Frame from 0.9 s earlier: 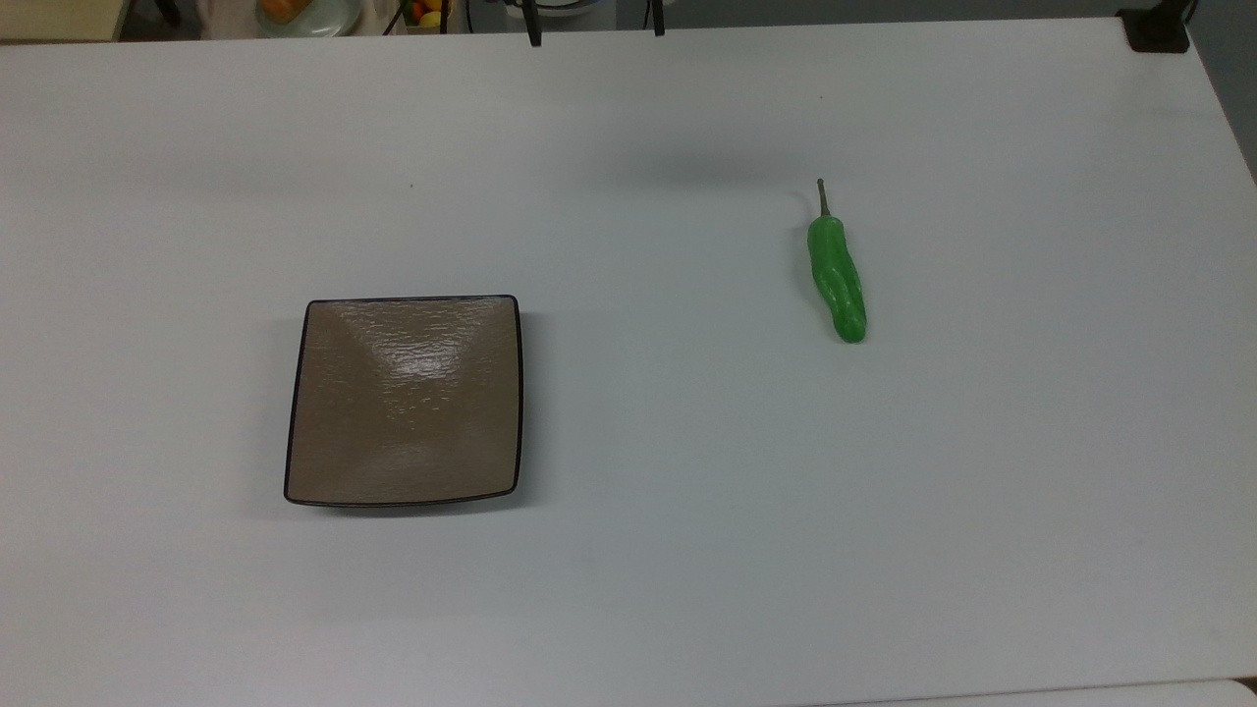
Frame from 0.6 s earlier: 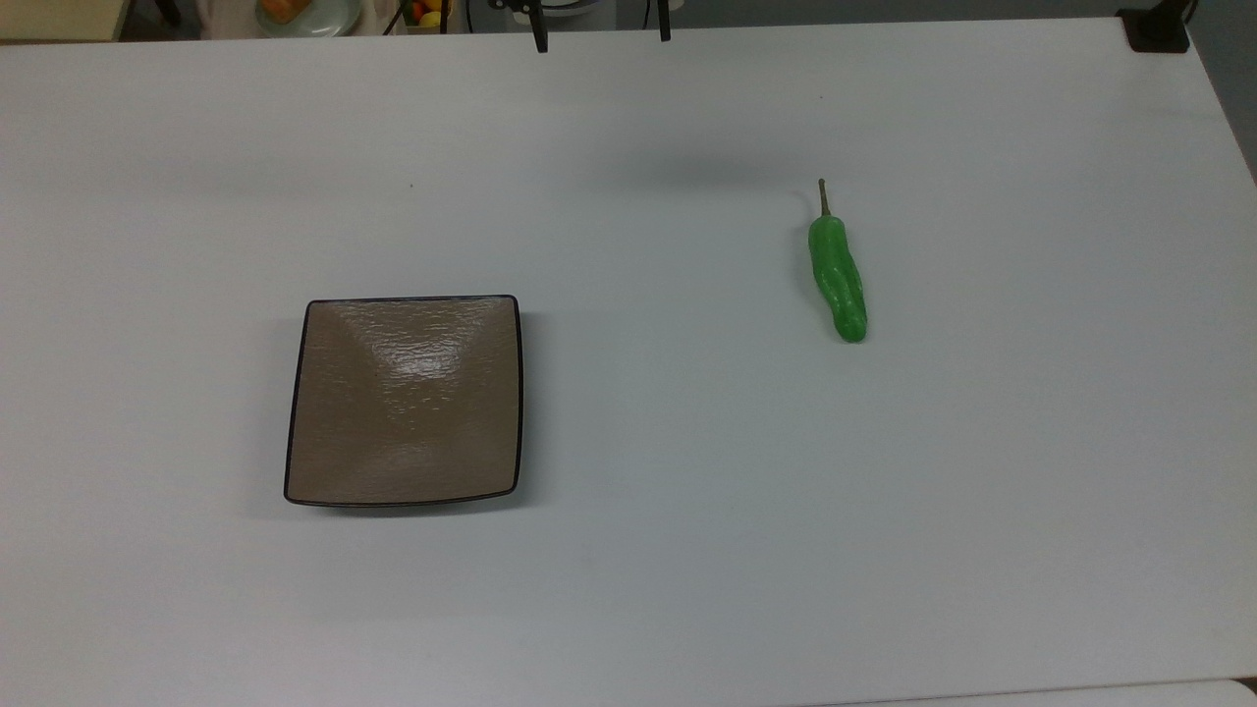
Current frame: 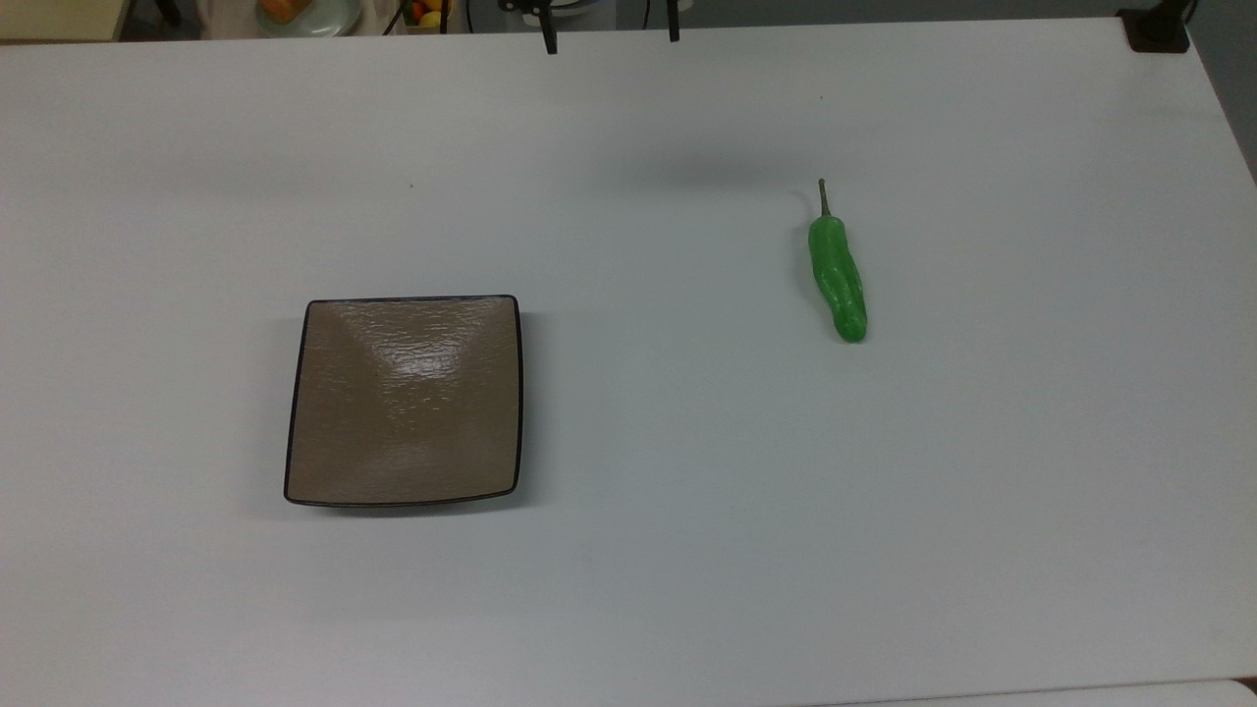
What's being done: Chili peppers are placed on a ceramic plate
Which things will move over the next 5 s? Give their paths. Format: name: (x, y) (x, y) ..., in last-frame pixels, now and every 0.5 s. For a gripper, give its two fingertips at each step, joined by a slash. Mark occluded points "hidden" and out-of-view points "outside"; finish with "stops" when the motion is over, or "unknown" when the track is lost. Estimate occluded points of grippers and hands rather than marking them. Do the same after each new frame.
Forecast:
green chili pepper: (837, 273) (837, 273) (837, 273) (837, 273) (837, 273) (837, 273) (837, 273) (828, 275) (829, 267) (789, 152) (678, 55)
gripper: (557, 46)/(668, 35) (641, 50)/(751, 33) (770, 60)/(876, 41) (841, 138)/(938, 122) (825, 207)/(913, 195) (800, 250)/(879, 239) (789, 271)/(863, 260) (804, 275)/(835, 270) (805, 270)/(838, 265) (765, 153)/(803, 145) (646, 50)/(689, 41)

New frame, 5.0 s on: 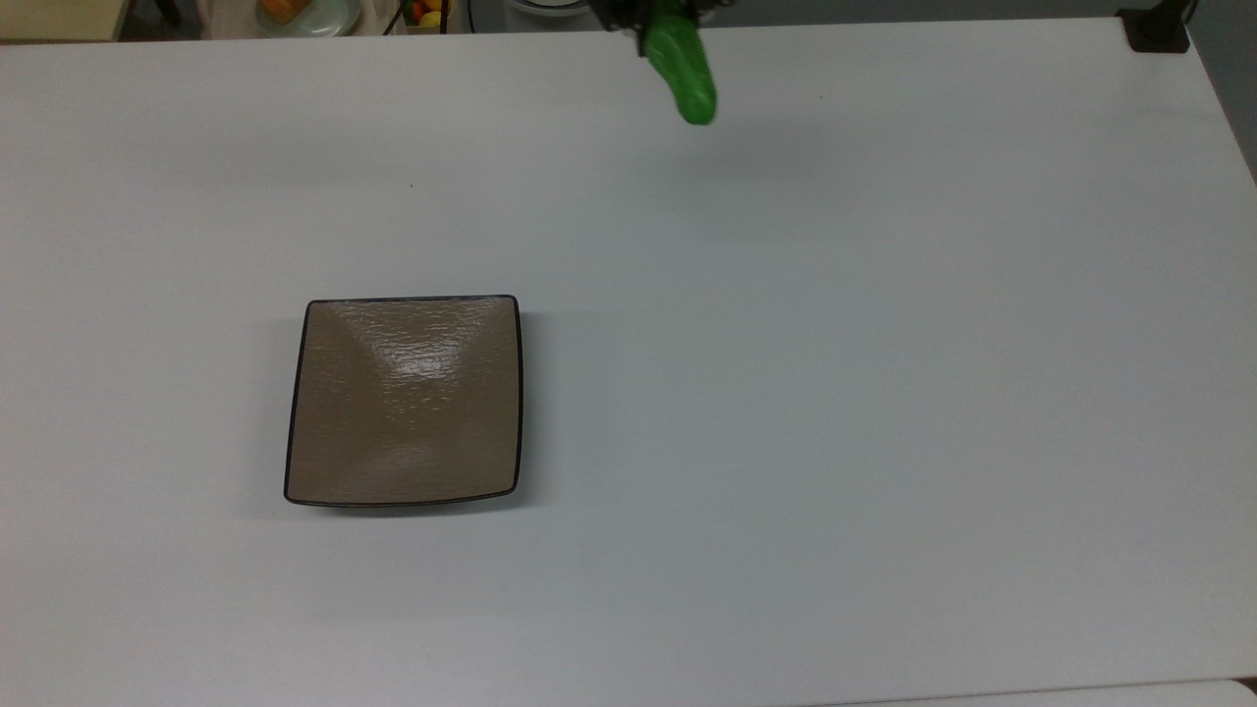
green chili pepper: (676, 53) (551, 70) (417, 191) (385, 295) (373, 377) (384, 416) (395, 426) stops
gripper: (643, 49)/(686, 40) (526, 62)/(571, 54) (401, 188)/(445, 184) (363, 298)/(406, 297) (359, 377)/(399, 378) (367, 413)/(406, 414) (355, 410)/(447, 411) (359, 297)/(461, 292) (381, 75)/(488, 65) (476, 17)/(587, 11) (504, 64)/(613, 58)

